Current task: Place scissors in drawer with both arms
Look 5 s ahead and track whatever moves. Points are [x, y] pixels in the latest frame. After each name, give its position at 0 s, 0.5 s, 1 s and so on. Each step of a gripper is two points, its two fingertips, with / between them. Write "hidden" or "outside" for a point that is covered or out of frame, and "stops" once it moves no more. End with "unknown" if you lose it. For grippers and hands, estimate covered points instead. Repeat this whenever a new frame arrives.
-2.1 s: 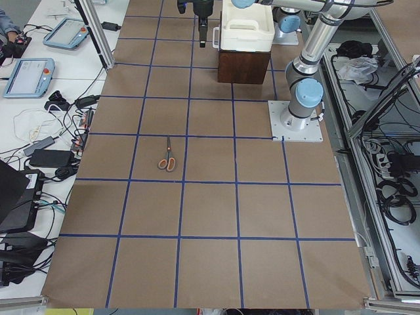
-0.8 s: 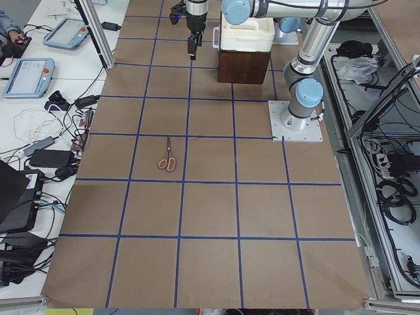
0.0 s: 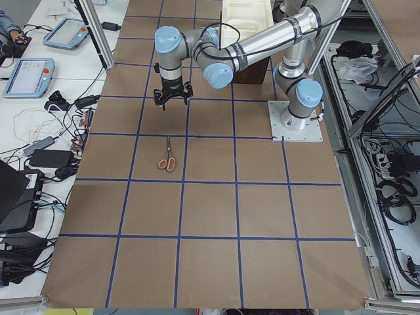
orange-handled scissors: [167, 156] [167, 156] [167, 156] [167, 156] [167, 156] [167, 156] [165, 158] [162, 158] [159, 152] [157, 144] [158, 131]
robot's left gripper: [165, 112]/[185, 107] [158, 134]/[178, 133] [153, 148]/[172, 148] [157, 151]/[175, 150] [159, 154]/[176, 153] [161, 154]/[175, 154] [162, 158]/[170, 158] [162, 158]/[169, 158] [157, 151]/[164, 151] [155, 141]/[162, 142] [156, 138]/[163, 139]
robot's right gripper: [186, 1]/outside [189, 18]/[204, 14] [192, 34]/[207, 30] [195, 40]/[209, 36] [199, 41]/[213, 36] [201, 41]/[215, 36] [203, 43]/[216, 37] [203, 44]/[217, 38] [203, 45]/[217, 40] stops

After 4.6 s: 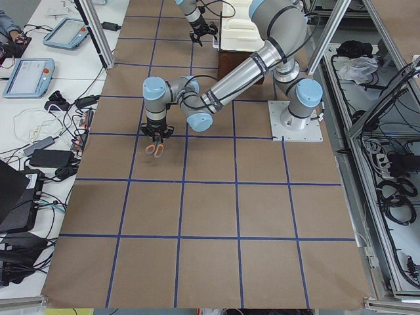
orange-handled scissors: [156, 142] [158, 129] [160, 115] [169, 92] [177, 79] [183, 71] [190, 63] stops
wooden drawer with white handle: [234, 43] [232, 43] [229, 43] [224, 43] [219, 43] [214, 43] [210, 43] [207, 43] stops
robot's left gripper: [155, 141]/[162, 142] [156, 137]/[163, 138] [157, 119]/[164, 120] [168, 91]/[176, 91] [178, 71]/[185, 71] [188, 64]/[196, 64] [190, 59]/[198, 60] [189, 61]/[196, 62] stops
robot's right gripper: [204, 46]/[217, 40] [204, 47]/[217, 41] [199, 47]/[212, 42] [193, 45]/[207, 40] [187, 44]/[201, 39] [184, 44]/[198, 39] [181, 44]/[195, 39] [178, 43]/[192, 39] [176, 43]/[190, 38] [173, 43]/[187, 38] [172, 42]/[186, 38]

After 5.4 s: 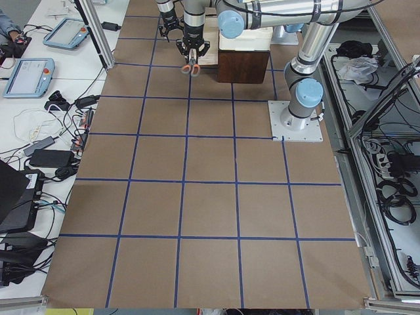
orange-handled scissors: [192, 63] [192, 62] [192, 62] [193, 59] [196, 50] [199, 41] [201, 35] [203, 37] [205, 40] stops
robot's left gripper: [189, 63]/[196, 63] [189, 63]/[196, 63] [189, 63]/[197, 64] [190, 59]/[197, 59] [193, 43]/[199, 43] [195, 35]/[201, 35] [198, 34]/[204, 34] [201, 37]/[207, 37] [203, 40]/[208, 39] stops
robot's right gripper: [171, 43]/[185, 38] [170, 42]/[185, 38] [171, 30]/[185, 25] [173, 12]/[184, 5] [179, 1]/outside outside outside outside stops

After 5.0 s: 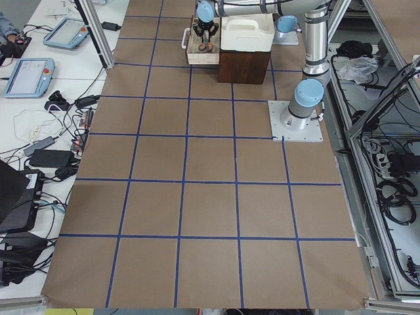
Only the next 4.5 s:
robot's left gripper: [203, 43]/[209, 42] [201, 42]/[207, 42] [199, 41]/[210, 40] [194, 34]/[209, 34] [186, 25]/[202, 26] [186, 25]/[204, 24] [188, 34]/[207, 33] [190, 43]/[209, 35] [198, 48]/[207, 35] [198, 47]/[201, 35]

